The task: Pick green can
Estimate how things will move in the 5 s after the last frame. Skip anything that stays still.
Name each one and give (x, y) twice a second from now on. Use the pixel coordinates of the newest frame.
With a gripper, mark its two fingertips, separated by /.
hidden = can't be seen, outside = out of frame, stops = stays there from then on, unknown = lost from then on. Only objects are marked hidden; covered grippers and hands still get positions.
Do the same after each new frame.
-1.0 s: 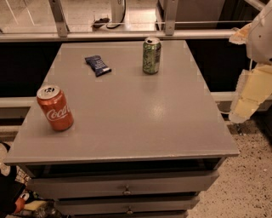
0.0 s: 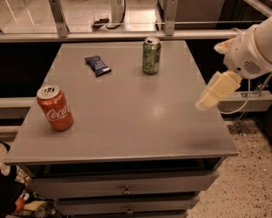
robot gripper: (199, 106)/(215, 48) (181, 86)/(207, 40) (172, 65)/(204, 28) (160, 54)/(191, 21) (150, 57)/(174, 27) (142, 62)/(164, 33) (143, 62)/(164, 34) (142, 61)/(164, 36) (142, 65)/(162, 38) (141, 61)/(155, 42) (140, 57)/(148, 45)

